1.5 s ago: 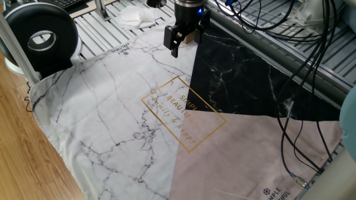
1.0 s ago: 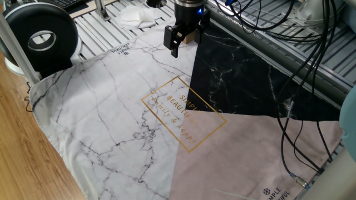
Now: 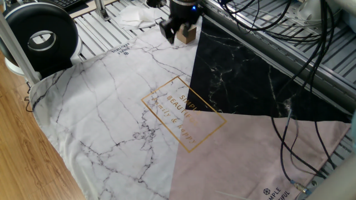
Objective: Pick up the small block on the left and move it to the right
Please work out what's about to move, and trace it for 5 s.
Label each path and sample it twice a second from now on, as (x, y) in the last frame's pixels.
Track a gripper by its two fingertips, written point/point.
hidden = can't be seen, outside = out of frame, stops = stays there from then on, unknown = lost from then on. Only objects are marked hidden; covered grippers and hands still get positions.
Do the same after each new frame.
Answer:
gripper: (176, 39)/(177, 38) (172, 29)/(172, 29) (173, 39)/(174, 38) (173, 43)/(174, 43) (175, 40)/(175, 40) (173, 44)/(173, 44) (176, 34)/(177, 34) (183, 30)/(183, 30) (183, 33)/(183, 33) (173, 27)/(184, 18) (171, 25)/(185, 14)

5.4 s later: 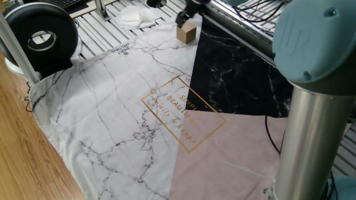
small wooden block: (186, 33) (186, 33) (186, 33) (186, 33) (186, 33) (186, 33) (189, 32) (191, 27) (190, 22) (177, 24) (181, 28)
gripper: (179, 27)/(193, 16) (183, 26)/(199, 17) (180, 33)/(196, 25) (181, 34)/(196, 26) (181, 33)/(195, 24) (181, 34)/(191, 27) (188, 34)/(188, 33) (190, 26)/(190, 26) (188, 21)/(188, 21) (176, 25)/(176, 25) (176, 32)/(176, 32)

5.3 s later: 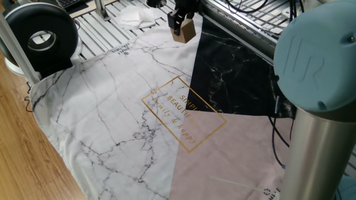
small wooden block: (183, 31) (181, 35) (172, 42) (139, 58) (121, 69) (118, 80) (119, 82) (117, 89) (116, 92) stops
gripper: (182, 31)/(182, 30) (183, 33)/(184, 33) (165, 46)/(165, 46) (135, 59)/(135, 59) (116, 72)/(116, 72) (116, 82)/(117, 82) (115, 81)/(125, 79) (102, 81)/(127, 76) (102, 80)/(127, 75) (119, 73)/(119, 72) (135, 51)/(135, 51)

